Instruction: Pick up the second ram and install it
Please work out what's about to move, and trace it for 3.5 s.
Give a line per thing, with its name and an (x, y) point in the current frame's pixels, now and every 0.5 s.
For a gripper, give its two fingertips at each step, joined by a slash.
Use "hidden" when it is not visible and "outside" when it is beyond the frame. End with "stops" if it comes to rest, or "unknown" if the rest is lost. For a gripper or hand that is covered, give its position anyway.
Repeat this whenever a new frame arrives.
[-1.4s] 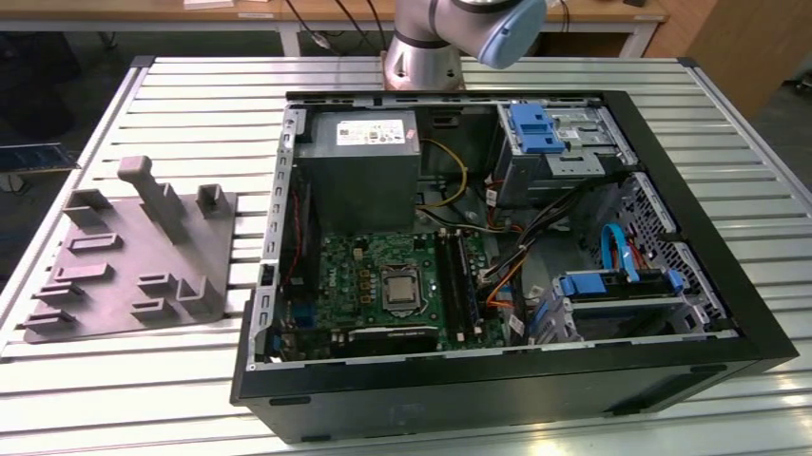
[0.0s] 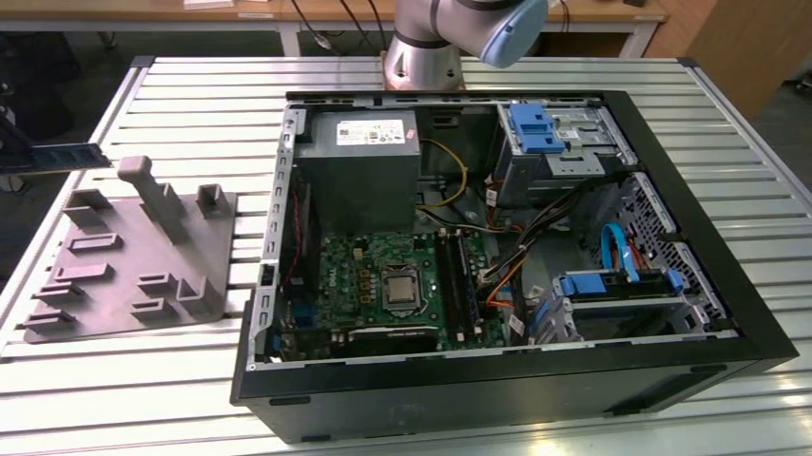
RAM stick: (28, 160) (34, 160) (42, 160) (49, 160) (59, 159) (68, 159) (78, 159) (87, 158)
gripper: (30, 173)/(28, 177) (39, 173)/(37, 176) (48, 172)/(47, 176) (60, 172)/(59, 175) (71, 171)/(69, 175) (81, 171)/(79, 174) (91, 170)/(90, 174) (101, 170)/(100, 173)

